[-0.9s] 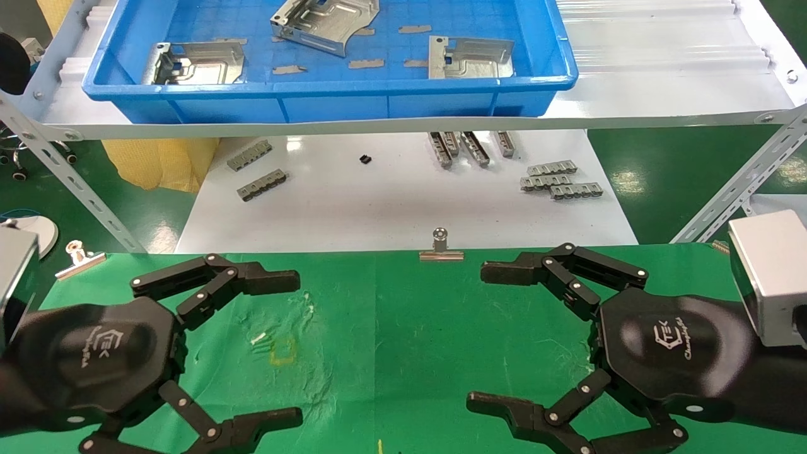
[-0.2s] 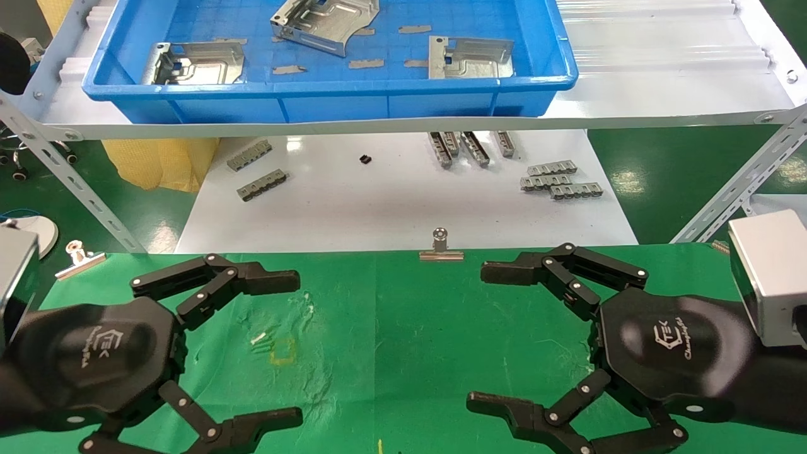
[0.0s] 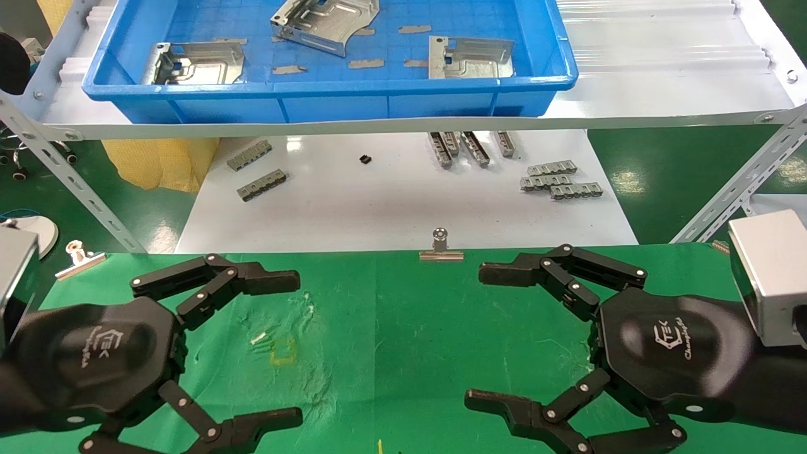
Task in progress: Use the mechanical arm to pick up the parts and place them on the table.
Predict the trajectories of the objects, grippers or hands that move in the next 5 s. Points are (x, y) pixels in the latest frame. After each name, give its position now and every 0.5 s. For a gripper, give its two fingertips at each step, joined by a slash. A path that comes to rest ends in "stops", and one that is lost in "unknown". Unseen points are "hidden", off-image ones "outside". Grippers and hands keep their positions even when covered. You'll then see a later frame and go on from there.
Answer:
stamped metal bracket: (327, 19) (327, 19) (327, 19) (327, 19) (327, 19) (327, 19) (327, 19) (327, 18) (327, 12) (309, 5) (263, 26)
robot's left gripper: (298, 399)/(295, 287) (298, 399)/(295, 287) (298, 399)/(295, 287) (300, 347)/(291, 247) (324, 63)/(286, 14) outside (320, 10)/outside (314, 4)/outside outside outside outside
robot's right gripper: (475, 403)/(479, 275) (466, 387)/(471, 284) (455, 356)/(458, 307) (453, 336)/(454, 324) (453, 333)/(454, 327) (453, 333)/(454, 327) (453, 337)/(454, 324) (455, 356)/(458, 307) (466, 388)/(471, 284) (475, 403)/(479, 275) (476, 405)/(480, 274)

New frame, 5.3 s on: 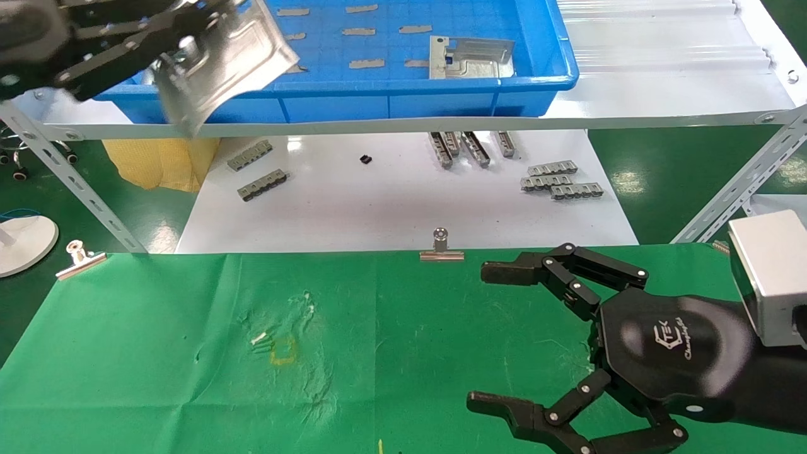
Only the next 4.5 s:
stamped metal bracket: (224, 61) (248, 223) (272, 386) (280, 358) (284, 346) stops
robot's left gripper: (204, 3)/outside (201, 192)/(199, 179) (269, 322)/(270, 312) (280, 320)/(280, 311) (279, 315)/(279, 301) (271, 308)/(265, 275) (278, 312)/(268, 260) (292, 307)/(279, 246) (299, 311)/(285, 242) (299, 348)/(290, 259)

